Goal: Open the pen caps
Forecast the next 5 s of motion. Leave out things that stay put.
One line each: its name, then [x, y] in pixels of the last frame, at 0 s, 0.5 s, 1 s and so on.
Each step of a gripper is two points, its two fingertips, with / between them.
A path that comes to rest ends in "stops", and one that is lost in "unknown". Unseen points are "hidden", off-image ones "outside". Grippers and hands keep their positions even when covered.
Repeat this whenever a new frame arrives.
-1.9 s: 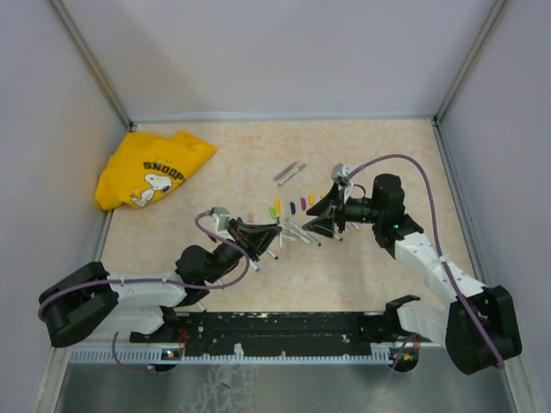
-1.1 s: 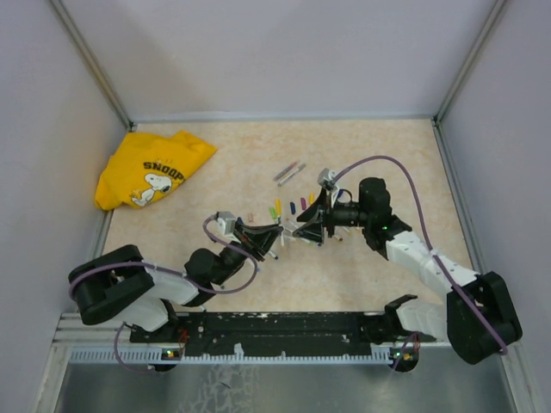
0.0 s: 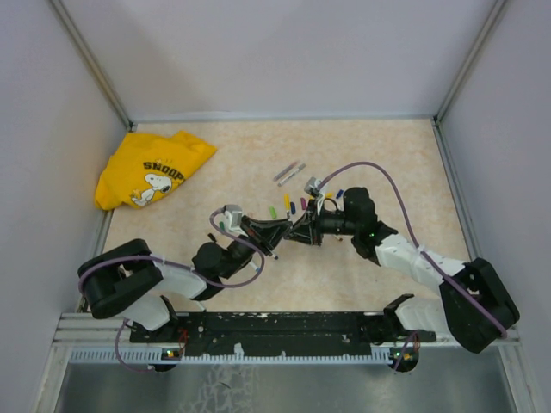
yellow pen cap: [287, 200] [290, 194] [295, 194] [296, 198] [295, 198] [295, 199] [295, 199] [297, 197] [283, 189] [264, 180] [272, 202]
white pen with yellow tip: [289, 220] [294, 215] [302, 213] [304, 217] [303, 217] [303, 217] [302, 216] [303, 215] [317, 204] [334, 189] [359, 182]
robot's left gripper: [291, 222]/[291, 222] [275, 221]/[285, 231] [266, 214]/[281, 231] [265, 211]/[277, 226] [267, 212]/[277, 228] [273, 203]/[283, 218] [290, 195]/[296, 202] [300, 196]/[302, 199] [284, 169]/[284, 169] [256, 151]/[256, 151] [276, 205]/[276, 205]
robot's right gripper: [284, 234]/[285, 232] [289, 227]/[289, 226] [300, 223]/[300, 222] [302, 226]/[302, 224] [302, 226]/[302, 224] [302, 228]/[302, 226] [301, 228]/[302, 226] [301, 227]/[302, 225] [301, 220]/[302, 219] [317, 211]/[318, 210] [369, 202]/[371, 202]

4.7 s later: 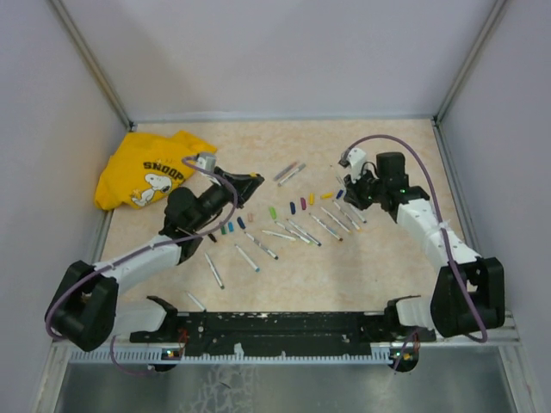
yellow pen cap: [255, 176] [273, 206] [274, 207] [275, 206] [281, 204] [309, 195] [332, 188] hidden hidden hidden hidden
white pen with yellow tip: [342, 182] [364, 186] [369, 194] [369, 200] [368, 203] [367, 206] stops
robot's left gripper: [262, 177]/[262, 177] [275, 209]/[275, 209] [281, 207]/[281, 207] [282, 208]/[282, 208] [282, 207]/[282, 207] [300, 198]/[300, 198] [342, 191]/[342, 191] [348, 180]/[348, 180] [341, 178]/[342, 178] [339, 180]/[342, 179] [336, 179]/[342, 177]
robot's right gripper: [346, 197]/[347, 196] [376, 204]/[377, 203] [377, 208]/[378, 207] [375, 211]/[376, 211] [374, 216]/[376, 215] [371, 219]/[377, 215] [376, 202]/[389, 195] [378, 196]/[393, 190] stops

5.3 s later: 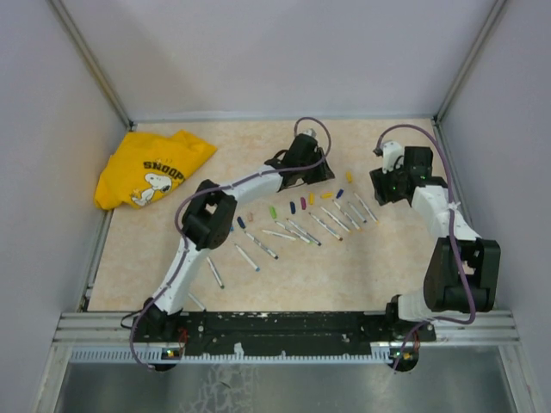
robot's left gripper: [324, 178]/[332, 175] [276, 162]/[288, 166] [254, 166]/[273, 175] [247, 163]/[266, 170] [255, 169]/[270, 175] [255, 172]/[271, 178] [257, 172]/[273, 179] [259, 168]/[275, 174] [261, 165]/[275, 172] [272, 163]/[280, 167] [278, 166]/[286, 171]
robot's right gripper: [377, 197]/[391, 191] [370, 197]/[384, 190] [363, 200]/[375, 192] [362, 201]/[374, 193] stops

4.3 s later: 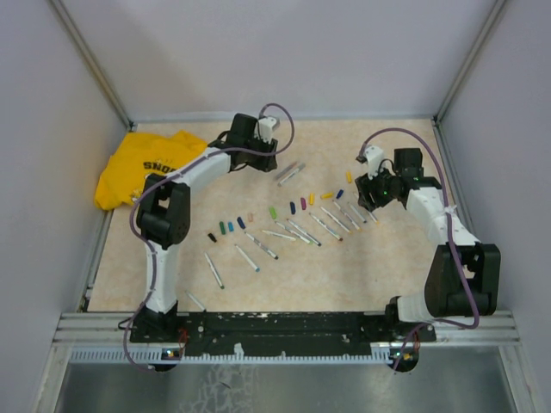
grey-purple pen: [284, 172] [284, 172] [284, 171] hidden hidden [247, 198] [246, 200] [239, 186] [245, 191] [269, 218] [270, 220]
pinkish-brown pen cap: [294, 164] [294, 164] [293, 164] hidden hidden hidden hidden hidden [251, 178] [270, 201] [269, 203]
robot's left gripper: [269, 163]/[277, 167] [277, 165]/[285, 171] [277, 172]/[282, 175] [269, 178]/[269, 178] [241, 203]/[243, 204] [248, 194]/[253, 195] [245, 196]/[249, 198] [241, 189]/[241, 189] [246, 179]/[246, 179] [270, 217]/[270, 217] [271, 219]/[271, 219]
robot's right gripper: [359, 203]/[371, 194] [359, 203]/[371, 195] [359, 203]/[371, 195] [359, 203]/[371, 195] [359, 204]/[370, 195] [359, 204]/[370, 195] [358, 204]/[370, 195] [348, 205]/[359, 196] [329, 210]/[337, 197] [316, 227]/[319, 212] [310, 236]/[312, 221]

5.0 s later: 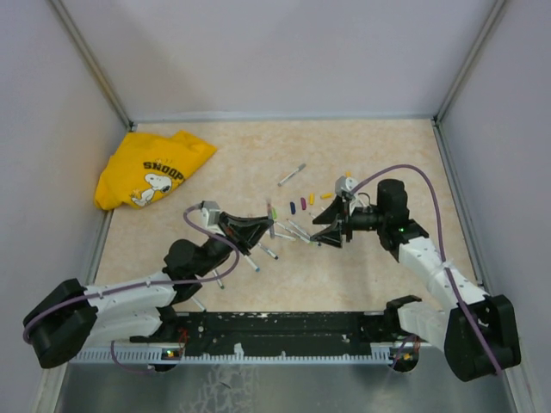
grey-purple pen: [270, 220] [273, 223] [273, 222] [274, 220] [286, 222] [291, 222] [292, 223] [290, 222] [295, 221] stops
pinkish-brown pen cap: [269, 203] [270, 206] [270, 205] [268, 203] [282, 205] [288, 205] [289, 209] [286, 208] [290, 207] stops
robot's left gripper: [272, 219]/[272, 219] [274, 222]/[274, 222] [274, 221]/[274, 221] [273, 218]/[273, 218] [288, 217]/[288, 217] [293, 221]/[293, 221] [294, 222]/[295, 223] [269, 221]/[283, 235] [259, 213]/[275, 231] [264, 213]/[274, 229] [275, 209]/[282, 220]
robot's right gripper: [310, 237]/[312, 222] [304, 241]/[306, 226] [297, 239]/[299, 224] [292, 236]/[296, 223] [290, 236]/[294, 223] [288, 236]/[292, 229] [289, 233]/[289, 232] [287, 231]/[288, 230] [296, 230]/[297, 229] stops

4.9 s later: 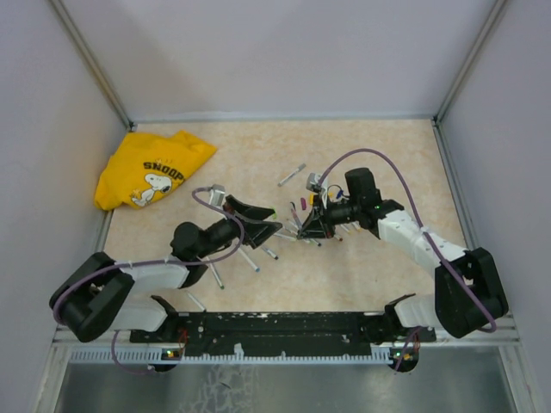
grey-purple pen: [298, 220] [298, 221] [298, 221] [296, 217] [331, 197] [375, 190] hidden hidden hidden [380, 204] [380, 204]
pinkish-brown pen cap: [293, 206] [293, 206] [293, 206] [267, 152] [259, 169] hidden hidden hidden hidden hidden hidden
robot's left gripper: [273, 210]/[280, 222] [292, 202]/[296, 207] [297, 206]/[297, 206] [274, 149]/[274, 149] [255, 165]/[255, 165] [281, 202]/[281, 202] [280, 202]/[280, 202] [277, 204]/[277, 204] stops
robot's right gripper: [297, 234]/[298, 232] [297, 235]/[297, 233] [298, 235]/[298, 234] [296, 222]/[297, 220] [323, 211]/[324, 210] [376, 199]/[378, 198] [381, 207]/[383, 206] [381, 210]/[383, 210] [380, 212]/[384, 210] [379, 213]/[385, 210] [379, 209]/[386, 205]

